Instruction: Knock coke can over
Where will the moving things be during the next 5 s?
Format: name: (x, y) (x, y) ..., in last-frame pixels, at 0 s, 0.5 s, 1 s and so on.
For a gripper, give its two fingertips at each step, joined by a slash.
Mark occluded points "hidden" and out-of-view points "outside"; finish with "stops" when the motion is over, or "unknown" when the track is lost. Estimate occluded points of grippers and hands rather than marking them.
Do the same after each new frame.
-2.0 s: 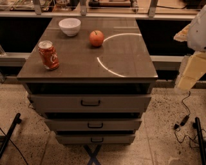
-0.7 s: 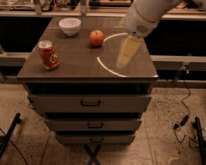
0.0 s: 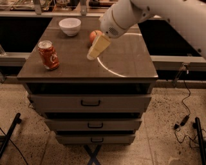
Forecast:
red coke can: (49, 55) (49, 55) (49, 55) (49, 55) (49, 55) (49, 55) (49, 55) (49, 55) (49, 55) (49, 53) (52, 50)
robot gripper: (90, 58)/(100, 19) (74, 52)/(93, 23) (61, 48)/(85, 24) (61, 50)/(83, 26) (57, 55)/(79, 30) (53, 59)/(73, 32) (47, 63)/(68, 35) (41, 62)/(59, 38) (35, 61)/(51, 42) (38, 56)/(50, 43) (41, 52)/(52, 39)

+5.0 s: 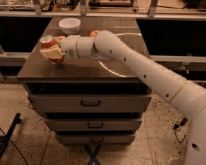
red coke can: (52, 50) (49, 33) (50, 21) (76, 39) (94, 57) (94, 62) (91, 61) (88, 63) stops
robot gripper: (41, 52)/(52, 39) (37, 38)/(48, 23) (39, 28)/(49, 15) (68, 46)/(74, 32) (87, 64)/(91, 49) (88, 70)/(91, 55) (85, 69)/(87, 54) (81, 72)/(86, 49) (85, 75)/(91, 46) (96, 79)/(100, 47) (109, 85)/(113, 51)

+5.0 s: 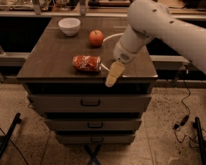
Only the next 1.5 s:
robot gripper: (109, 85)/(113, 51) (111, 85)/(117, 51) (114, 81)/(121, 47) (117, 77)/(126, 43)

